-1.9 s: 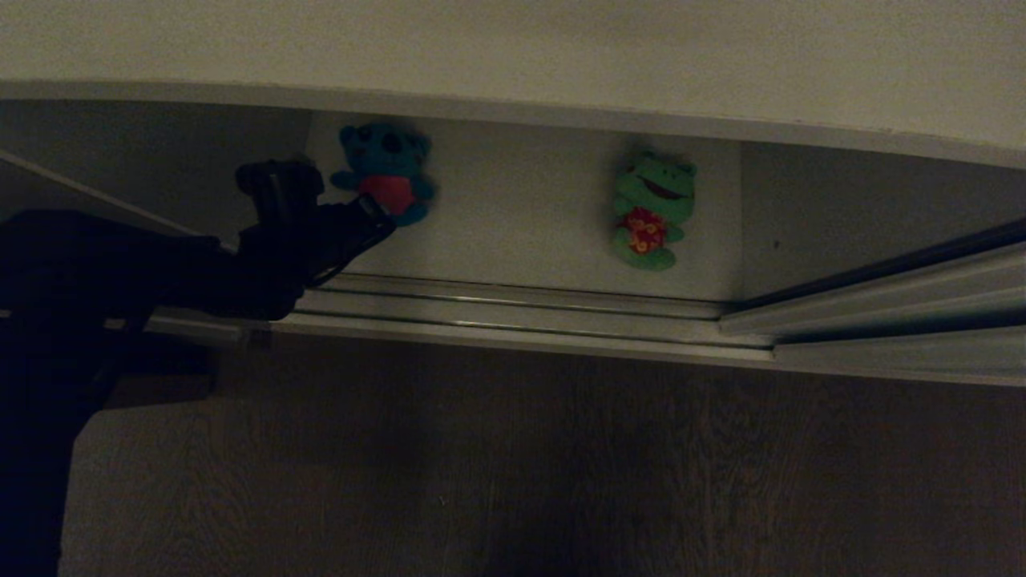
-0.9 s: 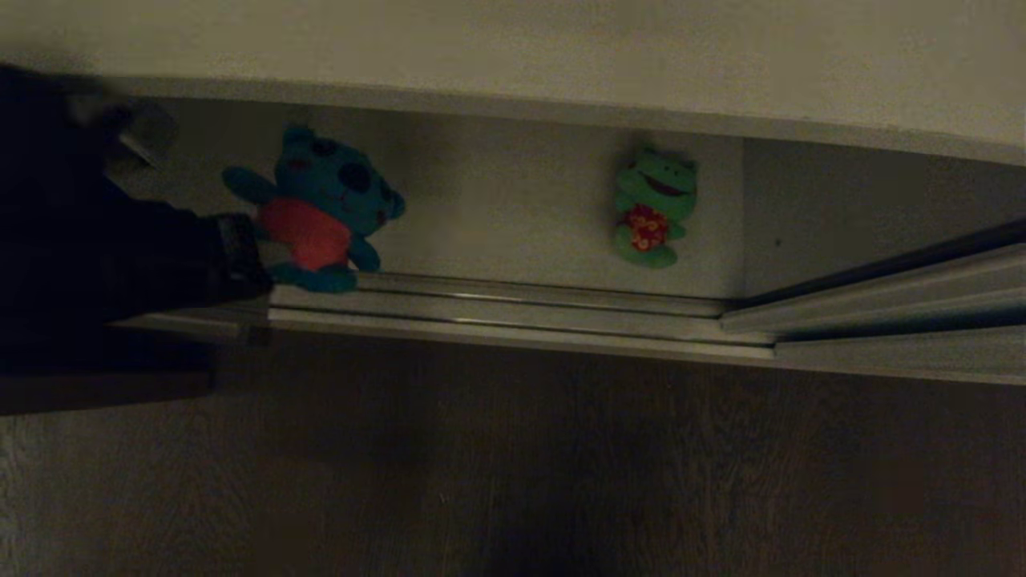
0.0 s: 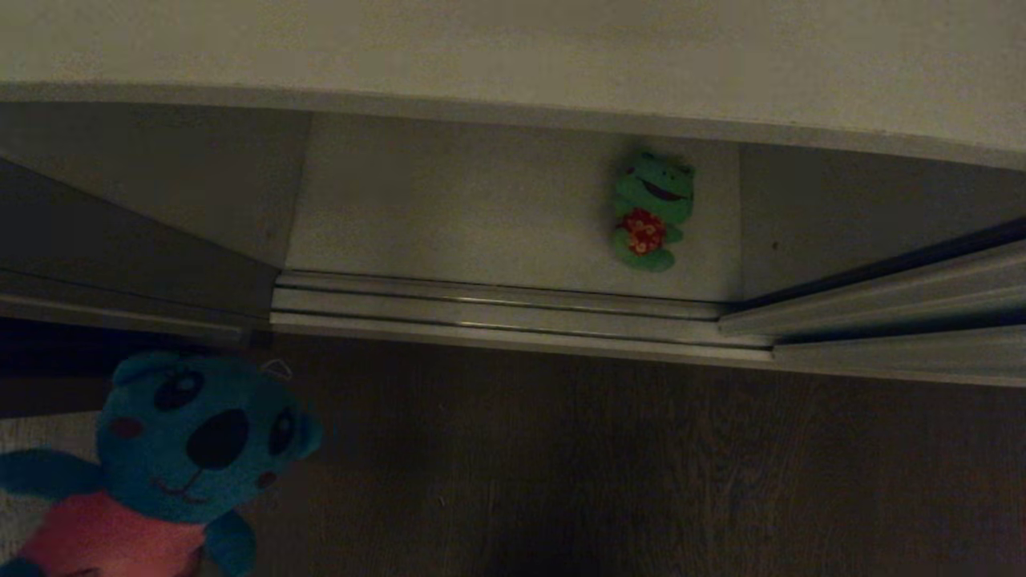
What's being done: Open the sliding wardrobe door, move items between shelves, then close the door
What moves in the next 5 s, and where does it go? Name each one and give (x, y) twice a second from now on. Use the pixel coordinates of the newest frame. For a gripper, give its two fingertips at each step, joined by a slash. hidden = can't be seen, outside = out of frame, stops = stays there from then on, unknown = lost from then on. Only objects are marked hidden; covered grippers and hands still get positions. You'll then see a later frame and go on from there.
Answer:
blue koala plush toy: (160, 489) (110, 552) (121, 550) (127, 557) (124, 556) (123, 556) (121, 556) (120, 556) (119, 556) stops
green frog plush toy: (651, 212) (651, 212) (651, 212) (651, 212) (651, 212) (646, 223) (637, 245) (627, 273) (618, 299) (612, 325) (610, 338)
robot's left gripper: (78, 573)/(86, 575) outside outside stops

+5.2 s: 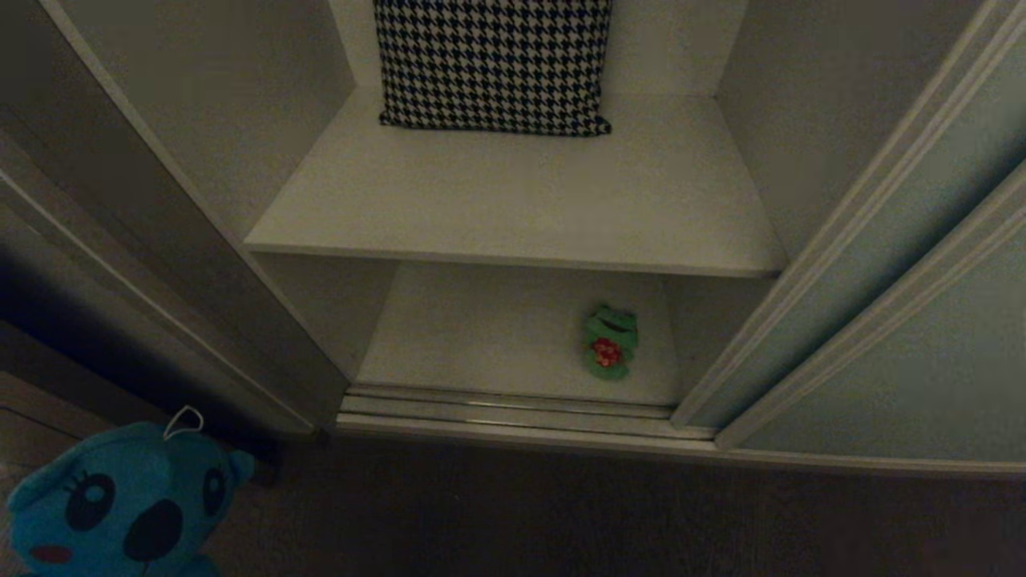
blue koala plush toy: (109, 551) (29, 470) (133, 266) (249, 54) (332, 107) (357, 142) (362, 141) (355, 136) (340, 159) stops
robot's left gripper: outside outside outside (192, 81)/(199, 82) (300, 150)/(305, 150) (329, 182)/(334, 182) (335, 177)/(339, 176) (325, 169)/(343, 167) (303, 162)/(354, 155) (219, 96)/(299, 82) (58, 316)/(177, 333)

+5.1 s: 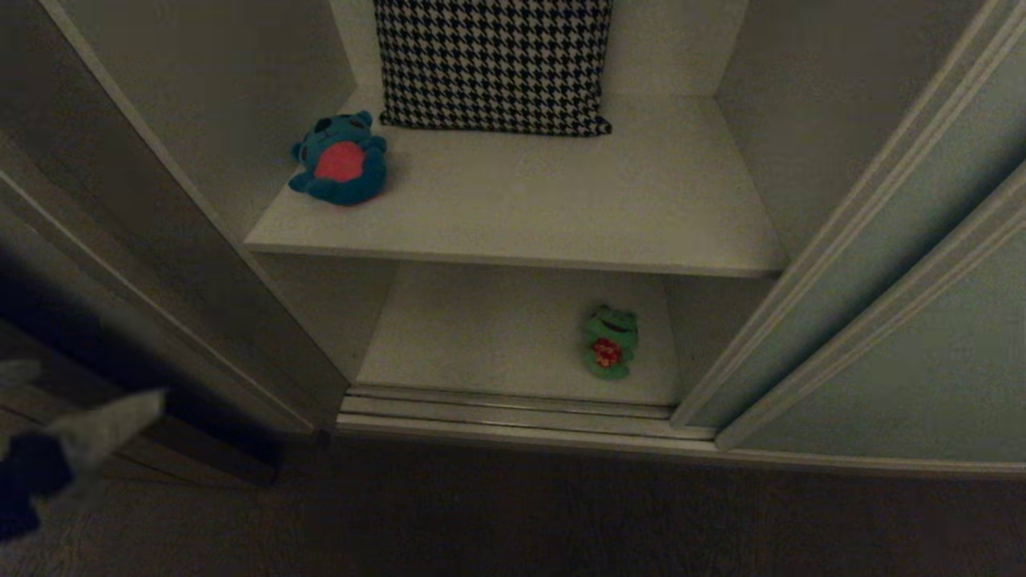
blue koala plush toy: (340, 159) (340, 159) (340, 159) (340, 159) (343, 159) (368, 160) (397, 160) (450, 160) (503, 159) (545, 159) (545, 159)
green frog plush toy: (609, 341) (609, 341) (609, 341) (609, 341) (611, 341) (627, 341) (646, 341) (678, 341) (711, 340) (737, 340) (737, 340)
robot's left gripper: (37, 371)/(160, 394) outside outside outside outside outside outside outside outside outside outside

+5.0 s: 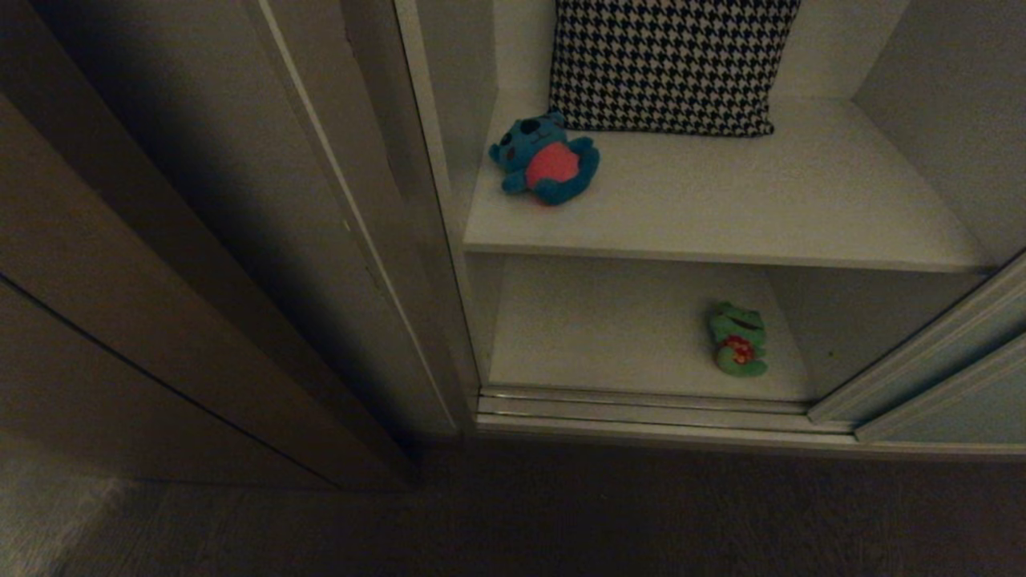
blue koala plush toy: (545, 159) (548, 120) (552, 81) (556, 30) (567, 5) (574, 2) hidden hidden hidden hidden hidden
green frog plush toy: (737, 340) (749, 320) (760, 300) (776, 275) (799, 246) (823, 222) (834, 213) stops

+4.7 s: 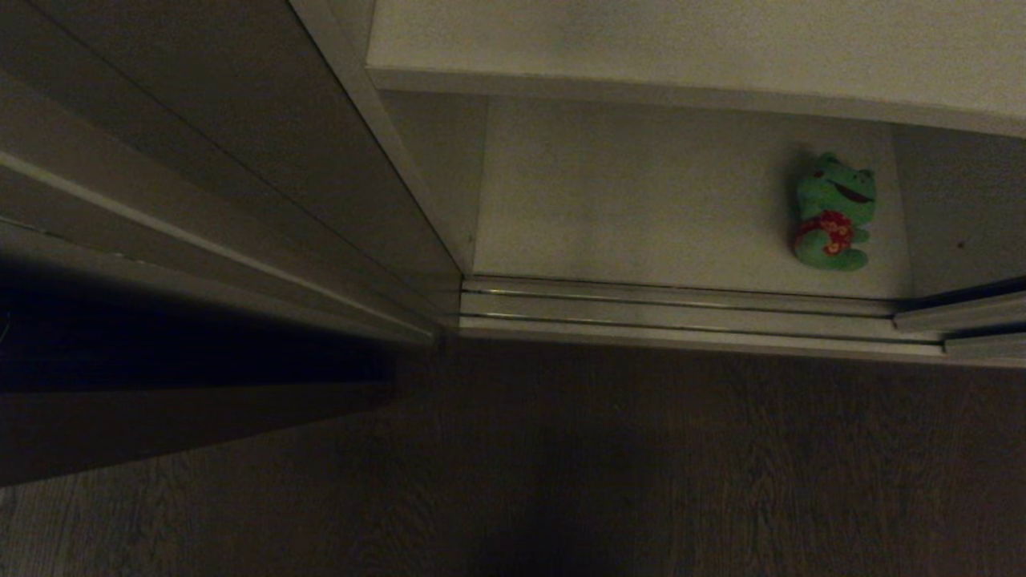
robot's right gripper: outside outside outside outside (958, 518)/(960, 519) (918, 465)/(919, 466) (906, 390)/(910, 391) (882, 341)/(924, 352) (852, 313)/(902, 328) (837, 284)/(889, 300) (814, 264)/(865, 277)

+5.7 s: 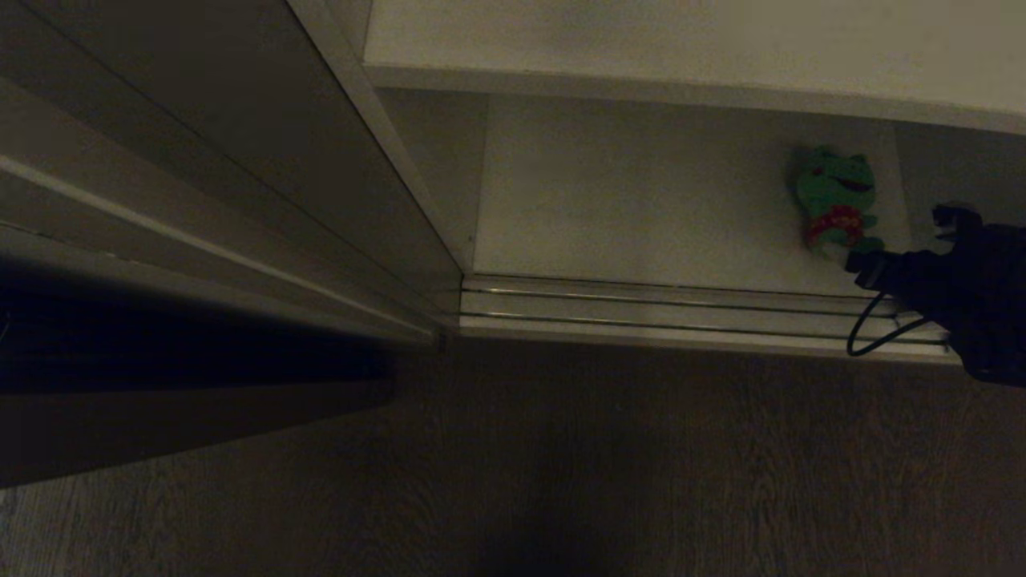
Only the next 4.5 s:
green frog plush toy: (835, 204) (835, 204) (835, 204) (835, 201) (834, 196) (832, 201) (832, 210) (847, 230) (879, 269) (903, 354)
robot's right gripper: (826, 250)/(877, 263) (833, 242)/(886, 255) (805, 240)/(857, 250) (797, 242)/(848, 249) (817, 241)/(842, 245) (829, 244)/(831, 244) (850, 243)/(852, 243) (876, 262)/(878, 262) (919, 292)/(921, 293) (963, 376)/(966, 377)

